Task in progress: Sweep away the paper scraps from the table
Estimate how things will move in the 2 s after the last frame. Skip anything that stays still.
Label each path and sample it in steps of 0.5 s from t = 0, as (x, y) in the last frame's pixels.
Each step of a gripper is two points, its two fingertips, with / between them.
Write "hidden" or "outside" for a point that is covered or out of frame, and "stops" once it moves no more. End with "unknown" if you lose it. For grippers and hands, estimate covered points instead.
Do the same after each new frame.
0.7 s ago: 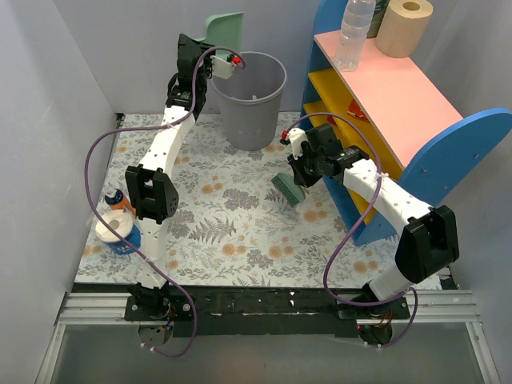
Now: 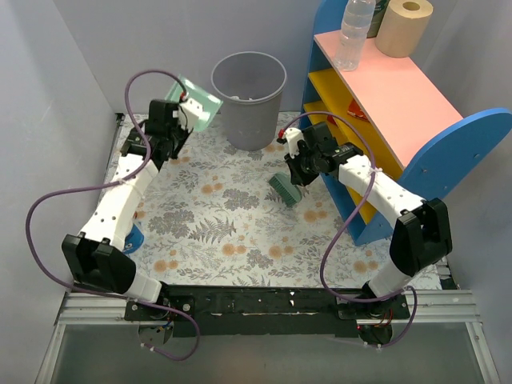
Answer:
green dustpan: (193, 106) (208, 181) (211, 202) (213, 211) (213, 211)
green hand brush: (289, 186) (286, 185) hidden hidden (274, 203)
robot's left gripper: (166, 141)/(173, 146) (186, 215)/(192, 218) (186, 229)/(198, 237) (187, 217)/(202, 227) (190, 199)/(213, 212)
robot's right gripper: (293, 181)/(294, 180) (290, 176)/(291, 175) (293, 177)/(293, 176) (284, 203)/(283, 181) (280, 199)/(289, 174)

